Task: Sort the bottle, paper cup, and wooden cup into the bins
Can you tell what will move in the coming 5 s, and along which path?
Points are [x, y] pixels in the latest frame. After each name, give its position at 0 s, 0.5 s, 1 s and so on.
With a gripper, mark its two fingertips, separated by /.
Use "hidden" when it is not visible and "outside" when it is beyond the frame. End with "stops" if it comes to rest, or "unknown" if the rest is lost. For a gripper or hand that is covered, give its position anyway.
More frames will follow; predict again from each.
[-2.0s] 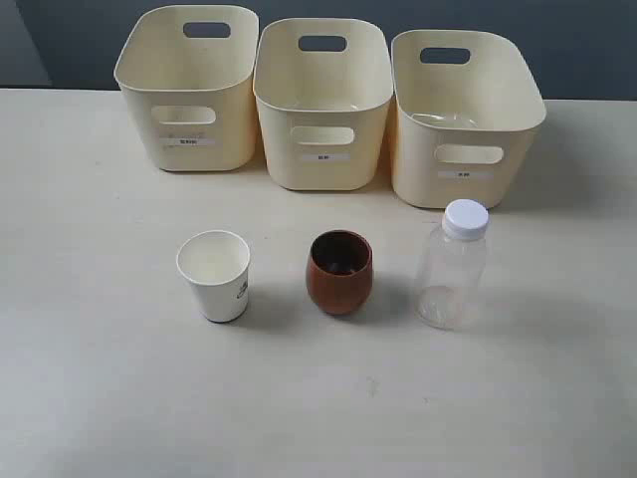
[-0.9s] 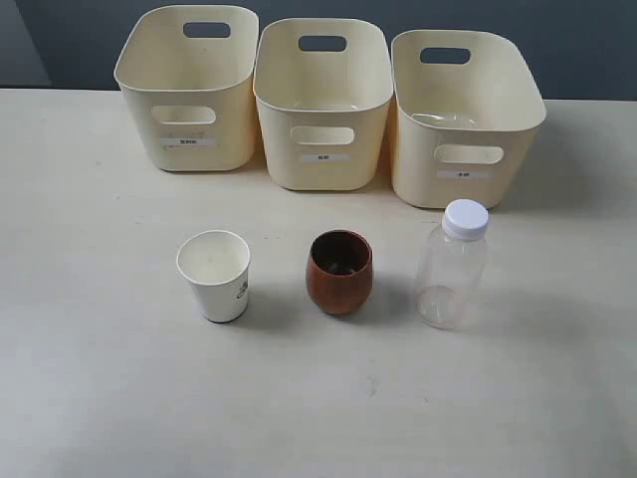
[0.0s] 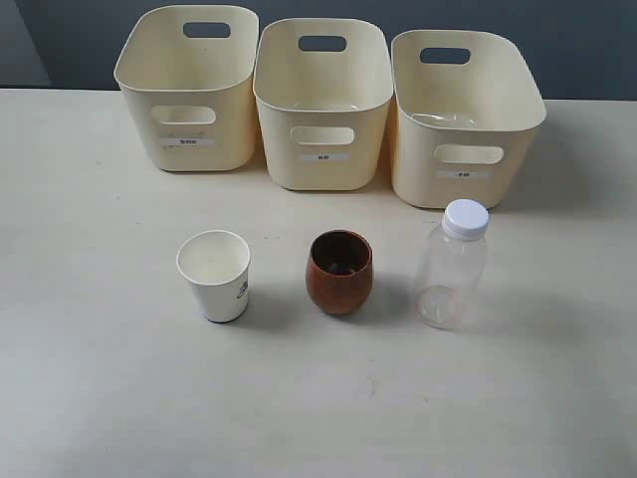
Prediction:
robot's right gripper: outside outside outside outside [481, 36]/[481, 36] [455, 82]/[455, 82] [484, 166]/[484, 166] [483, 183]/[483, 183] [469, 192]/[469, 192] [438, 212]/[474, 192] [449, 196]/[507, 174]

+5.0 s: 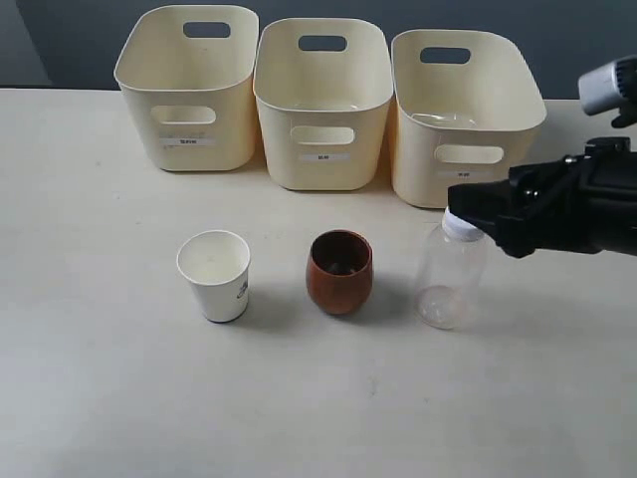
robot's right gripper: [449, 196]/[507, 174] [434, 163]/[500, 135] [431, 174]/[496, 150] [440, 192]/[506, 169] [436, 199]/[501, 176] [423, 222]/[487, 195] [425, 236]/[489, 210] [428, 232]/[493, 207] [426, 226]/[490, 201] stops

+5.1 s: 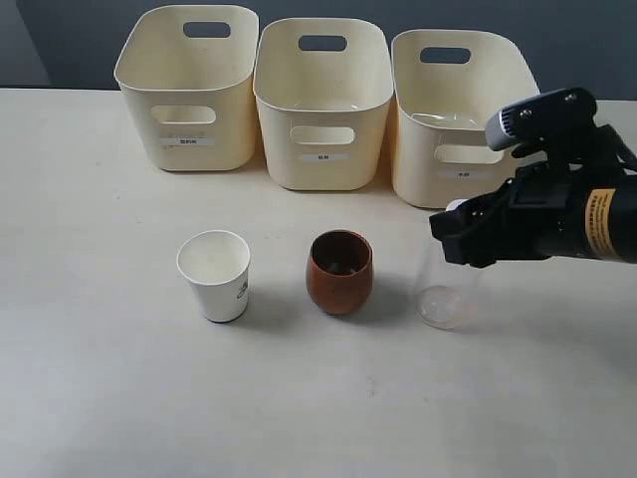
clear plastic bottle with white cap: [450, 265] [444, 191] [438, 118] [432, 44] [305, 2] [231, 6] [219, 28] [219, 43] [206, 55] [186, 68] [184, 65]
robot's right gripper: [433, 224]/[483, 203] [431, 228]/[467, 210] [439, 129]/[481, 107] outside outside outside [219, 1]/outside [221, 23]/[253, 4] [219, 24]/[255, 3] [210, 22]/outside outside

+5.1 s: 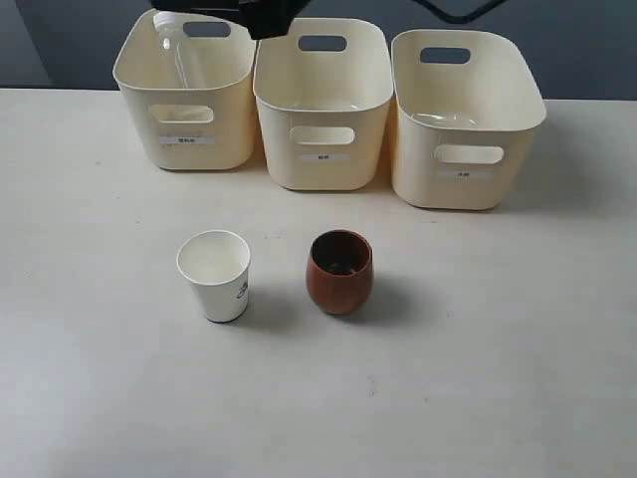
white paper cup: [215, 275] [215, 275] [215, 275] [215, 275] [215, 275] [215, 275] [216, 274] [222, 273] hidden [323, 28] [320, 31]
robot's right gripper: outside [150, 141]/[169, 91] [187, 283]/[199, 225] [208, 310]/[219, 257] [204, 299]/[213, 246] [195, 319]/[204, 255] [198, 323]/[206, 261] [208, 299]/[209, 292] [207, 210]/[208, 209] [285, 25]/[285, 24] outside

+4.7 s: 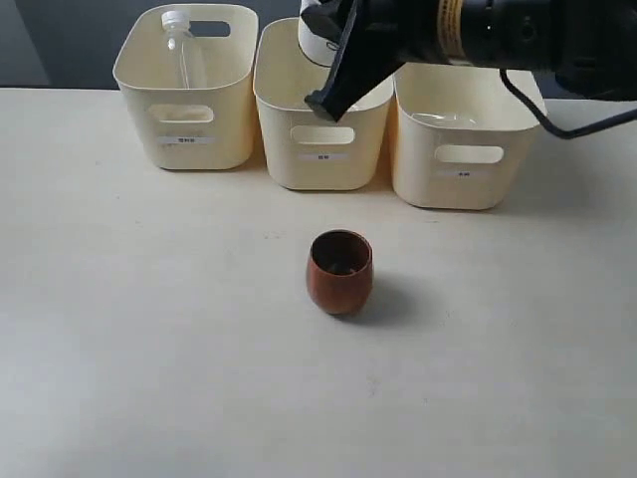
white paper cup: [323, 28] [318, 34] [347, 62] [340, 76] [332, 91] [327, 100] stops
robot's right gripper: [307, 15]/[308, 14] [300, 35]/[301, 34] [334, 69]/[335, 69] [323, 98]/[341, 86] [313, 50]/[340, 26] [275, 94]/[295, 65] [307, 195]/[325, 165] [291, 267]/[312, 215] [306, 279]/[329, 228] [318, 305]/[340, 257] [324, 305]/[346, 257]

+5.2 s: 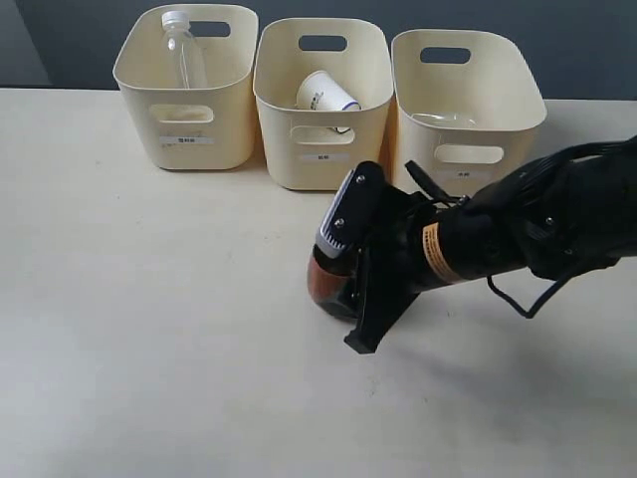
brown wooden cup: [340, 272] [351, 267] [371, 206] [407, 44] [438, 20] [452, 51] hidden hidden [454, 131] [462, 139] [444, 133]
robot's right gripper: [325, 309]/[346, 261] [338, 303]/[347, 281] [341, 266]/[344, 261] [381, 41]/[386, 35] [436, 14]/[443, 11] [429, 63]/[435, 60] [424, 103]/[429, 101] [421, 108]/[427, 105] [412, 107]/[438, 96] [428, 73]/[457, 62] [476, 35]/[513, 23]

